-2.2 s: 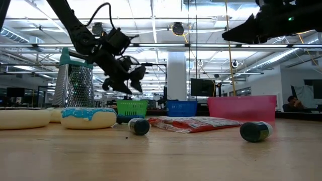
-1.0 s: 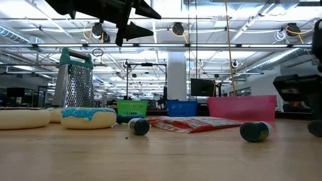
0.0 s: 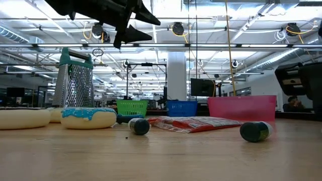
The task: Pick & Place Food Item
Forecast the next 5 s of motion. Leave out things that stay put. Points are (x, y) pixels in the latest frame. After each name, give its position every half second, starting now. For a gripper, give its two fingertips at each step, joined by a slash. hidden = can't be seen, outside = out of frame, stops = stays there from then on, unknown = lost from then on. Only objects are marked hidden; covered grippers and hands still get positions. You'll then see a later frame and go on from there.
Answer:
small dark bottle with white cap: hidden hidden (250, 94) (225, 77) (205, 61) (201, 55) (199, 47) (198, 44) (197, 45) (174, 48) (152, 50)
robot's left gripper: (153, 37)/(160, 23) (153, 37)/(160, 23) (153, 38)/(160, 23) (172, 52)/(179, 35) (195, 64)/(203, 44) (204, 54)/(213, 33) (203, 58)/(212, 39) (203, 58)/(212, 38) (206, 51)/(209, 45) (187, 41)/(189, 37) (141, 69)/(143, 68)
robot's right gripper: outside/(321, 109) outside (294, 119)/(283, 117) (220, 81)/(218, 79) (203, 63)/(203, 61) (202, 58)/(202, 55) (200, 47)/(199, 44) (200, 47)/(200, 44) (200, 49)/(200, 46) (208, 36)/(209, 36) (220, 33)/(221, 34)

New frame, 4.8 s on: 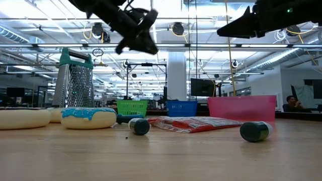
small bottle with green label: (257, 131) (257, 131) (257, 131) (257, 131) (257, 131) (257, 131) (258, 131) (233, 106) (212, 67) (205, 53) (198, 52)
robot's left gripper: (155, 53)/(157, 51) (132, 91)/(136, 90) (131, 108)/(134, 108) (128, 106)/(136, 105) (143, 64)/(152, 60) (158, 12)/outside outside (161, 0)/outside (186, 32)/(193, 17) (186, 45)/(190, 31) (187, 52)/(193, 38)
robot's right gripper: (217, 31)/(218, 33) (220, 40)/(221, 42) (220, 44)/(222, 45) (221, 42)/(223, 43) (236, 17)/(228, 25) (264, 77)/(238, 80) (271, 135)/(243, 129) (233, 121)/(227, 119) (210, 60)/(209, 58) (206, 62)/(206, 59) (195, 51)/(195, 49)

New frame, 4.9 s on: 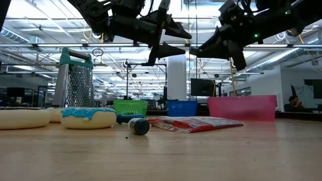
small bottle with green label: (199, 52) (196, 49) (192, 46) (189, 44) hidden hidden hidden hidden hidden hidden hidden
robot's left gripper: (185, 52)/(191, 38) (195, 54)/(201, 38) (195, 54)/(201, 38) (197, 49)/(198, 44) (165, 50)/(167, 48) (140, 74)/(143, 73) (134, 86)/(137, 85) (133, 94)/(137, 93) (131, 95)/(137, 93) (139, 67)/(146, 60) (141, 60)/(147, 52)
robot's right gripper: (197, 54)/(197, 51) (193, 52)/(193, 50) (190, 46)/(190, 44) (190, 46)/(191, 43) (204, 26)/(206, 27) (217, 29)/(219, 30) (216, 34)/(218, 35) (215, 33)/(217, 35) (215, 33)/(217, 35) (209, 36)/(207, 40) (186, 89)/(175, 89)

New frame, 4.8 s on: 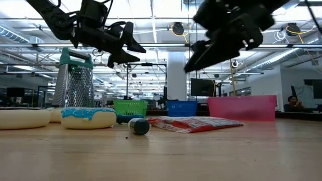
red popcorn packet: (194, 124) (194, 115) (193, 106) (196, 101) (210, 111) (223, 120) (223, 124) (215, 123) (233, 99) (260, 9) (266, 4)
robot's left gripper: (140, 59)/(146, 51) (141, 61)/(147, 54) (140, 64)/(146, 56) (140, 65)/(146, 58) (151, 46)/(153, 35) (157, 31)/(157, 19) (155, 39)/(157, 29) (154, 46)/(156, 36) (154, 46)/(156, 36) (158, 18)/(155, 3) outside
robot's right gripper: (193, 68)/(185, 70) (177, 117)/(166, 114) (175, 125)/(173, 124) (165, 52)/(165, 52) outside (196, 42)/(195, 43) (208, 102)/(206, 104) (221, 147)/(220, 146) (198, 84)/(198, 84) outside outside

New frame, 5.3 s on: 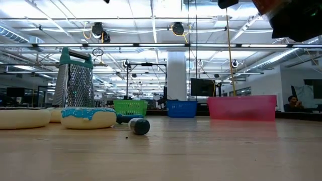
red popcorn packet: (269, 1) (268, 2) (263, 3) (251, 4) (206, 18) (185, 60) (180, 74) (183, 76) (184, 79) (184, 81) (186, 82)
robot's left gripper: outside outside outside outside (190, 2)/(190, 2) (177, 35)/(177, 35) (174, 47)/(174, 47) (177, 47)/(177, 47) (178, 52)/(178, 52) (178, 52)/(178, 52) (179, 47)/(180, 47)
robot's right gripper: outside outside outside outside (199, 8)/(199, 8) (192, 60)/(192, 60) (197, 41)/(198, 47) (181, 33)/(185, 41) (185, 57)/(189, 62) (189, 53)/(190, 56) (193, 57)/(193, 57)

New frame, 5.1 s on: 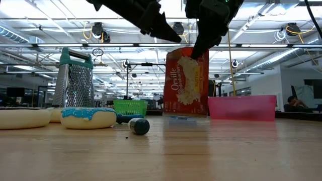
red popcorn packet: (186, 82) (200, 63) (215, 73) (229, 82) (241, 95) (241, 114) stops
robot's left gripper: (179, 41)/(181, 41) (158, 3)/outside (132, 13)/(131, 3) (132, 18)/(131, 8) (132, 19)/(131, 8) (132, 18)/(131, 8) (123, 34)/(117, 22) (124, 61)/(119, 53) (136, 49)/(133, 40) (137, 46)/(134, 37) (137, 46)/(134, 37)
robot's right gripper: (192, 57)/(193, 57) (207, 39)/(207, 39) (243, 40)/(243, 40) (240, 64)/(240, 64) (249, 74)/(249, 74) (243, 70)/(247, 66) (206, 38)/(206, 43) (188, 50)/(186, 58) (136, 93)/(140, 95) (136, 126)/(140, 124) (140, 117)/(141, 116)

